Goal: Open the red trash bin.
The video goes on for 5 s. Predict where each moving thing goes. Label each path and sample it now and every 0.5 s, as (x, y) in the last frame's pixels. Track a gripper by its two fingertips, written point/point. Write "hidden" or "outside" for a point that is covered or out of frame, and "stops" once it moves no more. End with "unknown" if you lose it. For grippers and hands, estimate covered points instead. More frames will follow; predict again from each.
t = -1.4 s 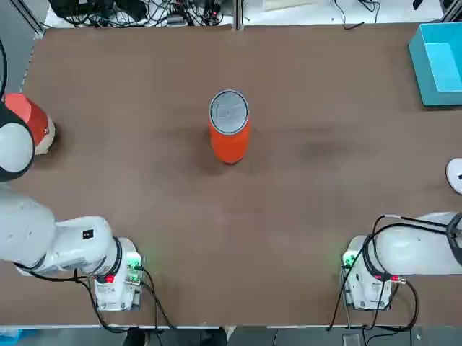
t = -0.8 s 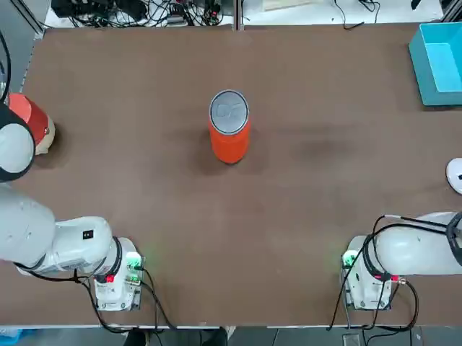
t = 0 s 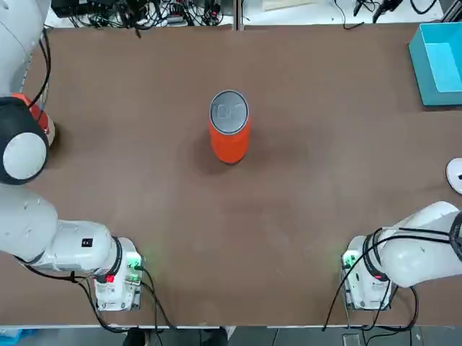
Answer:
grey lid of the red trash bin: (229, 112) (229, 112) (229, 112) (229, 112) (229, 112) (229, 112) (229, 112) (229, 112) (226, 108) (222, 104) (222, 104)
left gripper: (139, 37)/(137, 34) (167, 62)/(164, 58) (194, 87)/(192, 83) (206, 102)/(204, 99) (207, 108)/(204, 105) (207, 111)/(204, 108) (207, 111)/(204, 108) (207, 111)/(204, 108) (207, 111)/(205, 108) (208, 110)/(205, 107) (188, 81)/(185, 78)
right gripper: (373, 22)/(375, 22) (329, 45)/(331, 46) (285, 68)/(287, 69) (261, 86)/(263, 87) (251, 97)/(253, 97) (246, 104)/(248, 105) (242, 110)/(244, 111) (241, 113)/(243, 114) (248, 94)/(250, 94) (258, 68)/(260, 69) (322, 36)/(324, 36)

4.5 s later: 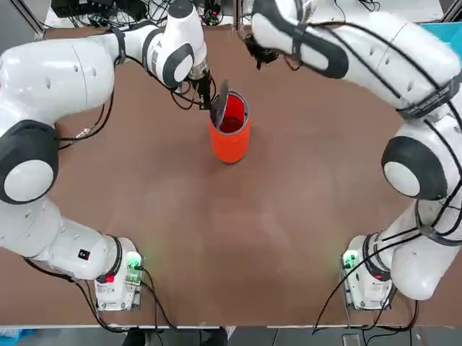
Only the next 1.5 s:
left gripper: (208, 110)/(205, 107) (188, 81)/(185, 78) outside outside
right gripper: (258, 68)/(260, 69) (322, 36)/(324, 36) outside outside

